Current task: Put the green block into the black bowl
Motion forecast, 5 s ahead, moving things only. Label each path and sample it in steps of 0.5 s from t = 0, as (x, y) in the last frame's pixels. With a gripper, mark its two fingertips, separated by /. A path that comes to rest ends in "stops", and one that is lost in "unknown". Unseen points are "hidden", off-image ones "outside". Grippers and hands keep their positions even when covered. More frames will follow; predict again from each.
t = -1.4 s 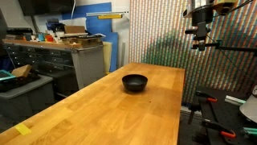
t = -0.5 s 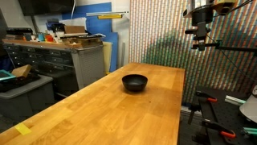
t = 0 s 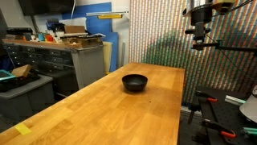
gripper: (200, 50)/(199, 50) (195, 50)/(192, 50) (190, 51)/(187, 52) (177, 48)/(172, 49) (166, 47)/(160, 48) (157, 48)/(152, 50) (149, 54)/(142, 56) (143, 60)/(137, 62) (143, 63)/(137, 66) (143, 67)/(137, 69) (143, 69)/(137, 72)

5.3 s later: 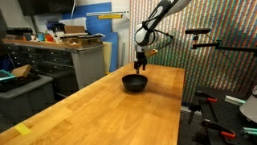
green block: hidden hidden hidden hidden (137, 72) (135, 69) (135, 71) (136, 77) (137, 82) hidden hidden
gripper: (144, 70)/(138, 74) (141, 71)/(135, 75) (139, 77)/(136, 79) (139, 77)/(136, 79) (139, 74)/(136, 76) (138, 69)/(135, 70) (136, 70)/(133, 71) (140, 80)/(137, 82) (139, 85)/(136, 87) (138, 85)/(134, 91) (140, 83)/(136, 89)

